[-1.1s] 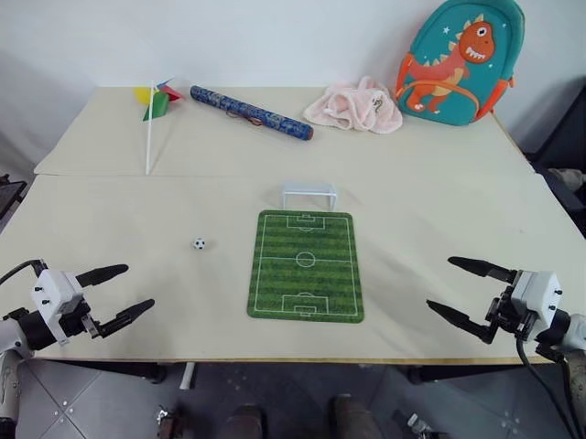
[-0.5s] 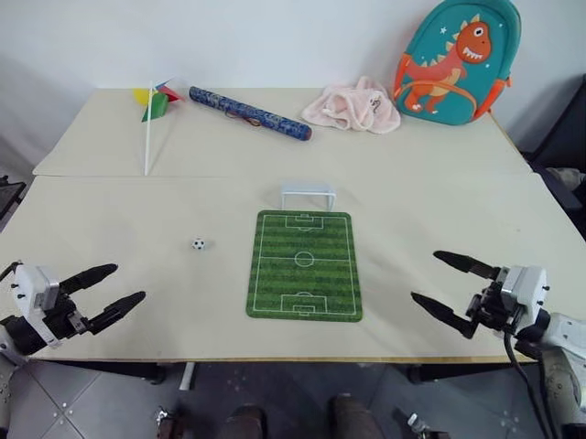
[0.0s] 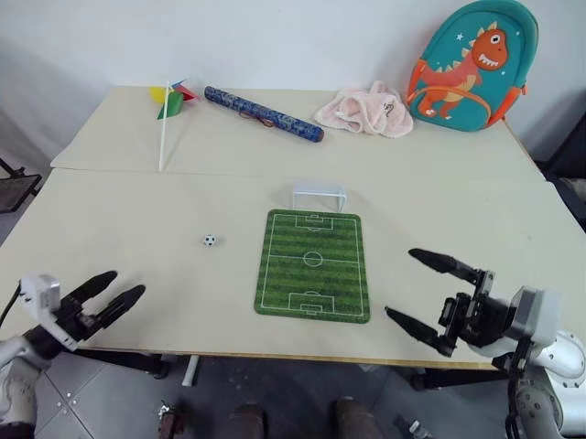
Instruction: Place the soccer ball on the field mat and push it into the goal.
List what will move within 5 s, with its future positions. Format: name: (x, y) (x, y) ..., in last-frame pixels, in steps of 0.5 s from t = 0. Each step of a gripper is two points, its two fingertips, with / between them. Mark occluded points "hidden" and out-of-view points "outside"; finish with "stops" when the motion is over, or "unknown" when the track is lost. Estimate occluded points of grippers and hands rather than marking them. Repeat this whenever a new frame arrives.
small black and white soccer ball: (210, 241) (206, 241) (206, 240) (225, 247) (309, 280) (318, 298) (318, 298) (318, 298) (319, 298) (320, 281) (322, 252)
left gripper: (117, 273)/(145, 287) (186, 223)/(211, 242) (201, 228)/(217, 241) (229, 241)/(236, 251) (314, 273)/(316, 291) (324, 291)/(326, 309) (325, 284)/(327, 317) (306, 278)/(304, 320) (308, 298)/(307, 319) (322, 291)/(324, 298) (327, 256)/(329, 261)
right gripper: (408, 252)/(385, 308) (410, 263)/(392, 320) (423, 276)/(407, 332) (441, 290)/(427, 347) (456, 299)/(441, 363) (447, 308)/(432, 372) (448, 308)/(435, 370) (446, 310)/(432, 371) (447, 309)/(433, 367) (449, 305)/(433, 360) (449, 300)/(430, 353)

